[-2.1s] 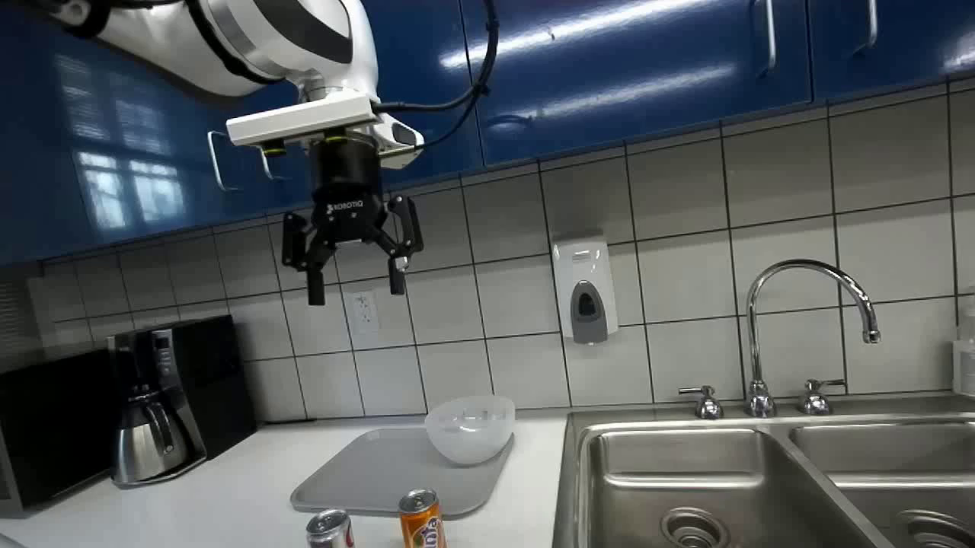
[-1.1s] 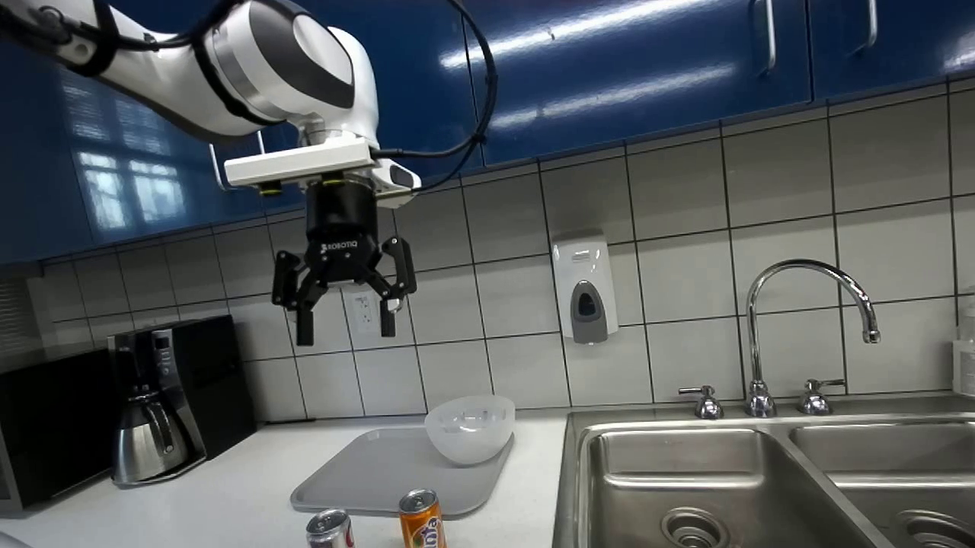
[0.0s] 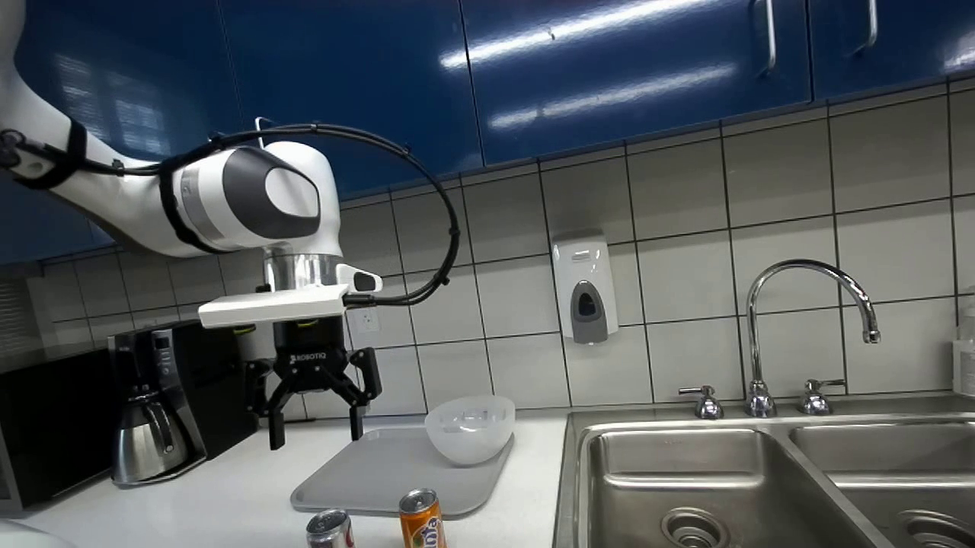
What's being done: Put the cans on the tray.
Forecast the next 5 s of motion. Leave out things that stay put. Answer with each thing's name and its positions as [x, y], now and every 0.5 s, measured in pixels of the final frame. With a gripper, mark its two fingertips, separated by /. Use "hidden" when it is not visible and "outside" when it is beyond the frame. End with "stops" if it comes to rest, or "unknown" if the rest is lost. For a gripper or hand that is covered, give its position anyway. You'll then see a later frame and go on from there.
silver soda can: [332, 540] [332, 540] [332, 540] [332, 540] [332, 540] [332, 540] [332, 540] [331, 540] [329, 540] [334, 512] [346, 463]
gripper: [357, 438]/[283, 447] [354, 466]/[282, 479] [350, 478]/[282, 494] [352, 510]/[285, 526] [355, 533]/outside [356, 546]/outside [359, 545]/outside [358, 546]/outside outside [354, 512]/[314, 520] [363, 454]/[325, 462]

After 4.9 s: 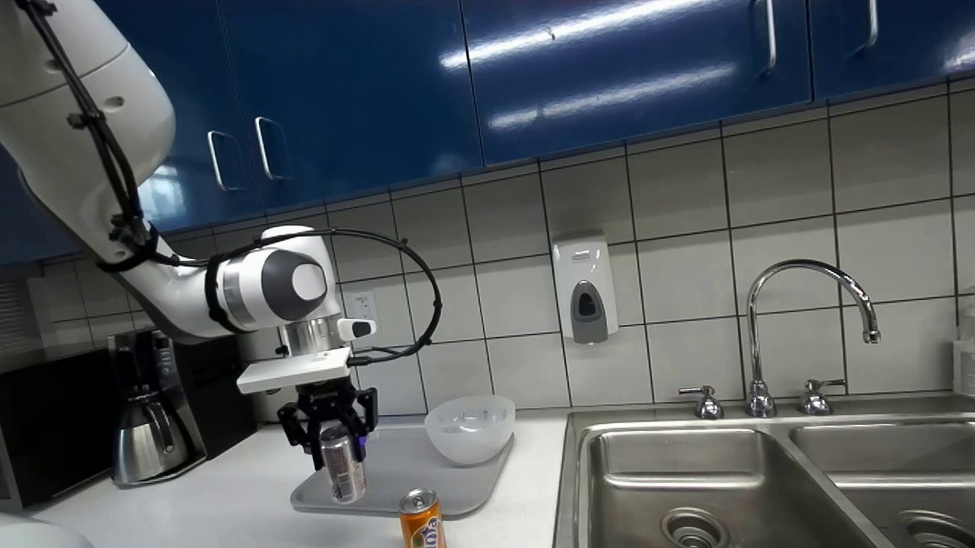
silver soda can: [343, 464] [369, 451] [386, 455] [391, 462] [392, 469] stops
gripper: [361, 459]/[323, 467] [384, 445]/[349, 452] [404, 448]/[371, 455] [407, 457]/[375, 463] [408, 464]/[376, 470] [407, 466]/[377, 472] [412, 457]/[366, 465] [406, 423]/[357, 432] [415, 419]/[362, 430] [424, 434]/[365, 445] [444, 451]/[382, 462]

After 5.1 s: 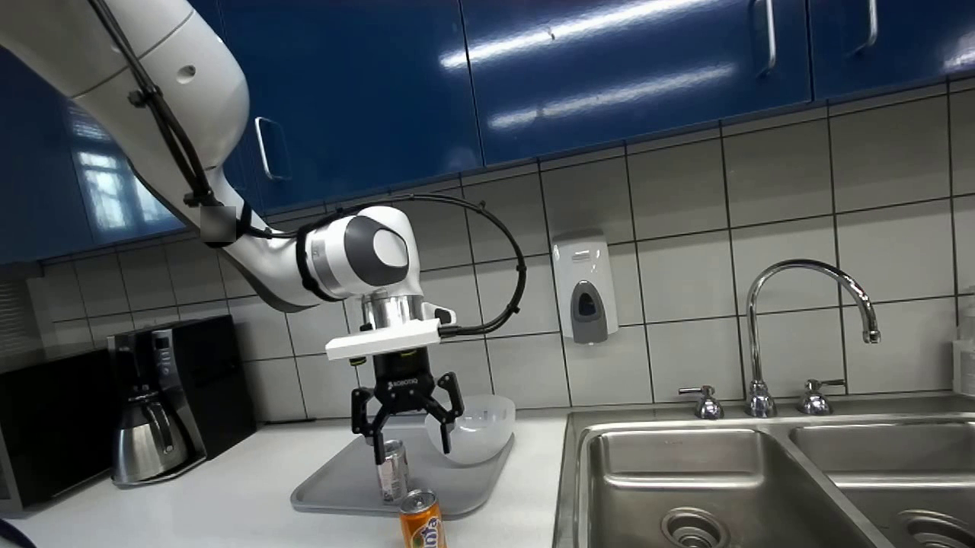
orange Fanta can: [424, 527] [424, 527] [424, 527] [424, 527] [424, 527] [424, 527] [424, 527] [425, 524] [427, 508] [428, 475] [434, 463]
gripper: [446, 452]/[384, 464] [450, 466]/[388, 478] [452, 490]/[391, 502] [450, 505]/[389, 517] [451, 515]/[391, 527] [453, 517]/[393, 529] [450, 519]/[399, 529] [445, 522]/[406, 530] [446, 499]/[408, 507] [445, 461]/[410, 468] [450, 452]/[416, 459]

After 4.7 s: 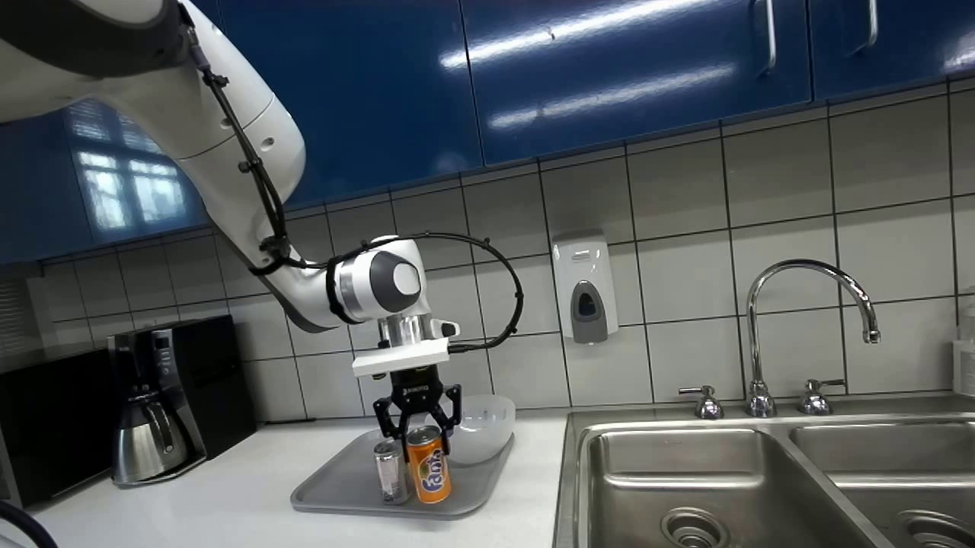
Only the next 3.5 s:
orange Fanta can: [428, 464] [437, 463] [441, 466] [445, 470] stops
gripper: [447, 454]/[412, 461] [453, 452]/[420, 459] [459, 454]/[427, 461] [461, 461]/[430, 467] [466, 457]/[426, 465] [468, 446]/[421, 455] [456, 424]/[406, 433] [442, 427]/[383, 435]

